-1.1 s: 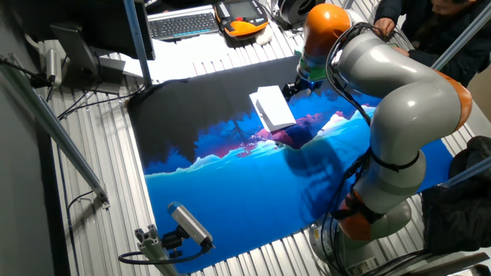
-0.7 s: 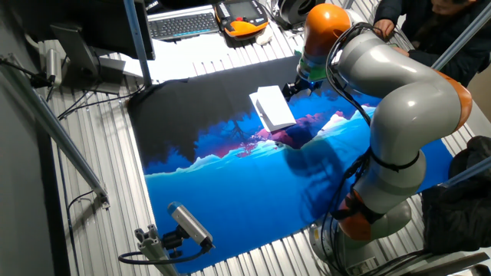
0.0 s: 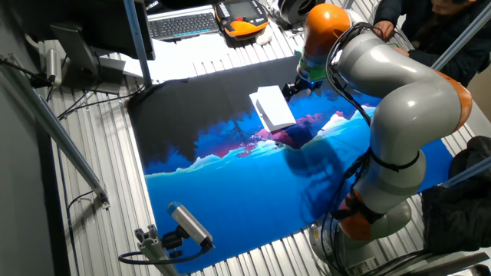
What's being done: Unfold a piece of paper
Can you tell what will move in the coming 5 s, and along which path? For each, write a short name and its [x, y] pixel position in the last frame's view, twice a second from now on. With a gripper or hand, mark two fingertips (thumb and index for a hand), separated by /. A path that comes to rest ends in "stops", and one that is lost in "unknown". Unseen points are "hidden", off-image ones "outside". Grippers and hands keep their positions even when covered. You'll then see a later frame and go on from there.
gripper: [288, 98]/[307, 93] [291, 92]/[307, 90] [288, 89]/[296, 88] [289, 91]/[289, 91] [285, 96]/[285, 96] [280, 105]/[280, 105] [280, 105]/[280, 105] [279, 105]/[279, 105] [266, 110]/[266, 110] [264, 115]/[264, 115] [263, 118]/[263, 118]

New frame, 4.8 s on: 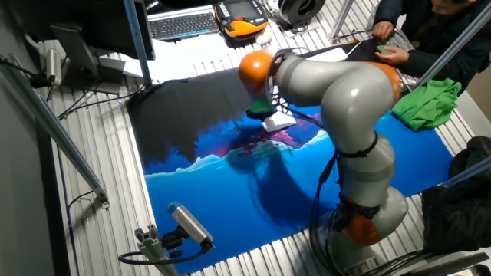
white sheet of paper: [272, 109] [272, 109] [273, 108] [275, 108] [277, 107] [281, 106] [285, 105] stops
human hand on the right: [384, 48]/[376, 54] [384, 48]/[376, 54] [384, 48]/[376, 54] [384, 48]/[376, 54] [384, 48]/[376, 54] [384, 48]/[376, 54] [384, 48]/[376, 54] [385, 48]/[378, 53] [391, 49]/[383, 54] stops
gripper: [263, 117]/[263, 117] [265, 117]/[265, 117] [274, 109]/[274, 109] [286, 99]/[286, 99] [293, 97]/[293, 97] [294, 98]/[294, 98] [297, 98]/[297, 98] [298, 101]/[298, 101] [300, 102]/[300, 102] stops

